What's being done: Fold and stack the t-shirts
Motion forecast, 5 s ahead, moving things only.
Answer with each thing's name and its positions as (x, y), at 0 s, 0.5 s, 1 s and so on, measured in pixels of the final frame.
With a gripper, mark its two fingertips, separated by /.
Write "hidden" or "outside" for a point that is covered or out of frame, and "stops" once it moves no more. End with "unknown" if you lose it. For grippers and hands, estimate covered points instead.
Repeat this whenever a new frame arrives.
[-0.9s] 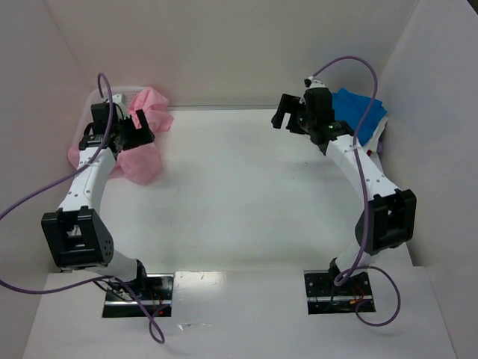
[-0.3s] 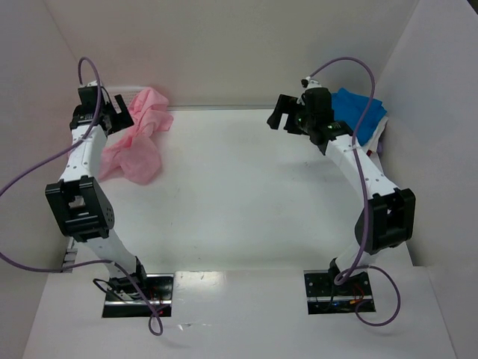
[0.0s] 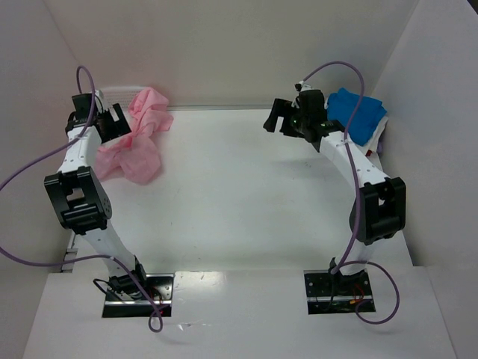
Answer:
pink t-shirt: (131, 142) (131, 142) (131, 142) (134, 138) (135, 116) (212, 143) (237, 158) (237, 161) (238, 162) (248, 148) (287, 138)
left gripper: (116, 104)/(107, 111) (134, 113)/(125, 118) (137, 121)/(133, 122) (135, 121)/(132, 123) (137, 90)/(135, 93) (218, 99)/(216, 102) (226, 111)/(224, 114) (235, 112)/(232, 115) (236, 114)/(233, 117) (233, 102)/(231, 105) (189, 98)/(188, 109)
right gripper: (267, 130)/(282, 133) (266, 131)/(282, 134) (266, 131)/(282, 134) (266, 131)/(282, 134) (265, 130)/(282, 133) (269, 129)/(288, 137) (266, 140)/(294, 153) (232, 153)/(263, 162) (226, 142)/(249, 152) (255, 116)/(261, 120) (292, 93)/(295, 97)

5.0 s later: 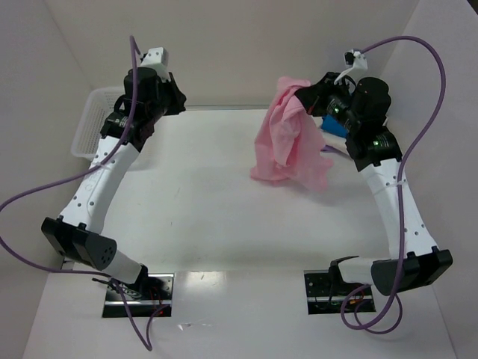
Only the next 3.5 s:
pink t-shirt: (290, 138) (288, 133) (270, 130) (263, 138) (237, 133) (233, 143) (244, 165) (255, 174)
left gripper: (185, 98)/(184, 110) (223, 123)/(238, 149) (242, 132)/(251, 159) (230, 138)/(230, 142) (180, 125)/(181, 129) (167, 135)/(168, 139) (188, 168)/(187, 171) (195, 136)/(198, 160)
right gripper: (295, 92)/(297, 96) (289, 87)/(291, 91) (281, 93)/(283, 96) (289, 94)/(291, 97) (298, 108)/(300, 111) (303, 116)/(305, 119) (301, 126)/(303, 130) (298, 138)/(301, 141)

